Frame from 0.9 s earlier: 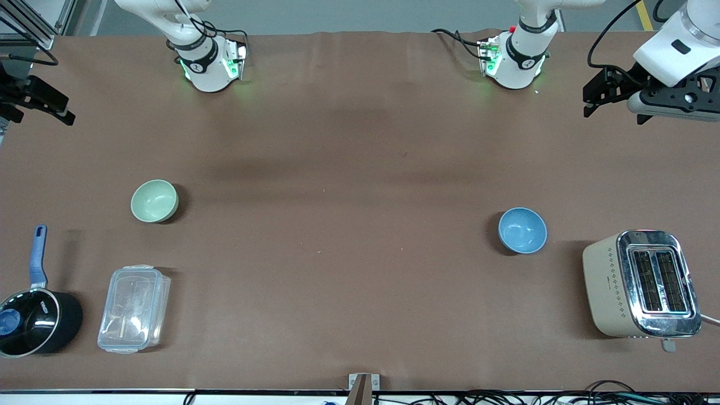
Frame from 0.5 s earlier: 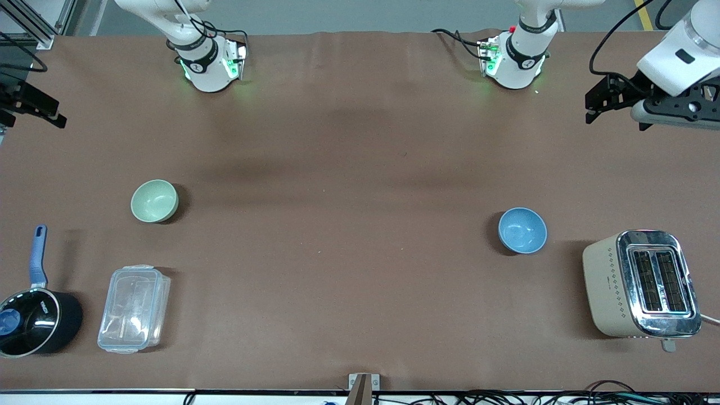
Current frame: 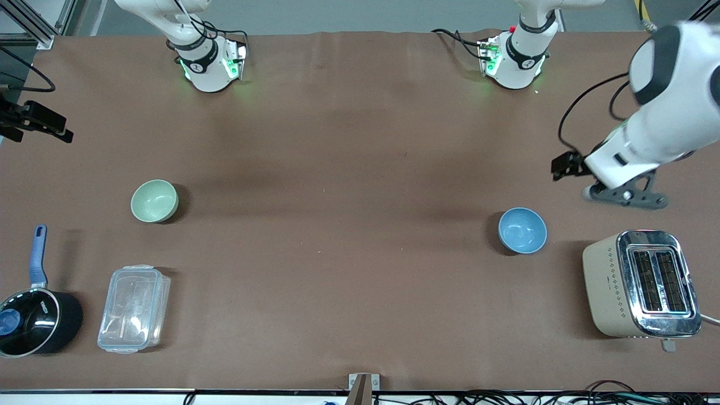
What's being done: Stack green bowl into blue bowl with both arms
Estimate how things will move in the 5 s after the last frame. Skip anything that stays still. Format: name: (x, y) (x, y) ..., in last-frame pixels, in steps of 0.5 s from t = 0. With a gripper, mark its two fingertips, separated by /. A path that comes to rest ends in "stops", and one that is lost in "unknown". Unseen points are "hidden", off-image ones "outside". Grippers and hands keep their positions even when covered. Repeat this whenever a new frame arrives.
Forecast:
green bowl: (154, 201) (154, 201) (154, 201) (154, 201) (154, 201) (154, 201) (156, 201) (186, 202) (226, 204) (266, 206) (304, 201)
blue bowl: (522, 231) (522, 231) (522, 231) (524, 231) (483, 232) (402, 212) (347, 200) (338, 198) stops
robot's left gripper: (558, 175)/(599, 181) (539, 212)/(573, 217) (536, 228)/(558, 231) (544, 234)/(547, 235) (515, 237)/(517, 237) (420, 211)/(421, 211) (360, 195)/(362, 195) (351, 198)/(362, 196) (391, 221)/(426, 216) (500, 213)/(543, 209) (562, 158)/(611, 161)
robot's right gripper: (24, 138)/(70, 139) (34, 149)/(79, 149) (57, 179)/(93, 179) (96, 196)/(122, 192) (109, 212)/(134, 208) (124, 212)/(146, 208) (136, 212)/(146, 210) (141, 211)/(142, 211) (165, 210)/(167, 210) (241, 212)/(242, 211) (290, 206)/(291, 206)

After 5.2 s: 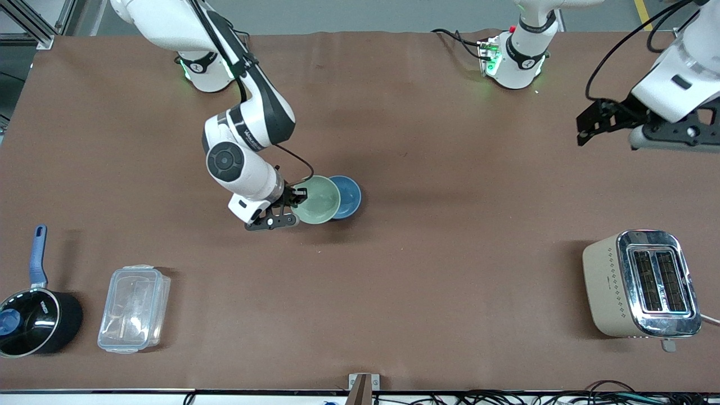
green bowl: (316, 199) (330, 198) (335, 194) stops
robot's left gripper: (582, 142)/(630, 146) (598, 125)/(646, 129) (599, 125)/(648, 129) (598, 124)/(647, 128) (598, 123)/(647, 128) (595, 123)/(643, 128) stops
robot's right gripper: (294, 205)/(295, 205) (308, 202)/(309, 202) (313, 197)/(314, 197) (321, 194)/(322, 194) (318, 196)/(320, 195) (305, 201)/(324, 199) (210, 209)/(241, 208) (113, 182)/(149, 184) (51, 137)/(92, 141) (3, 103)/(49, 109) (18, 123)/(65, 130)

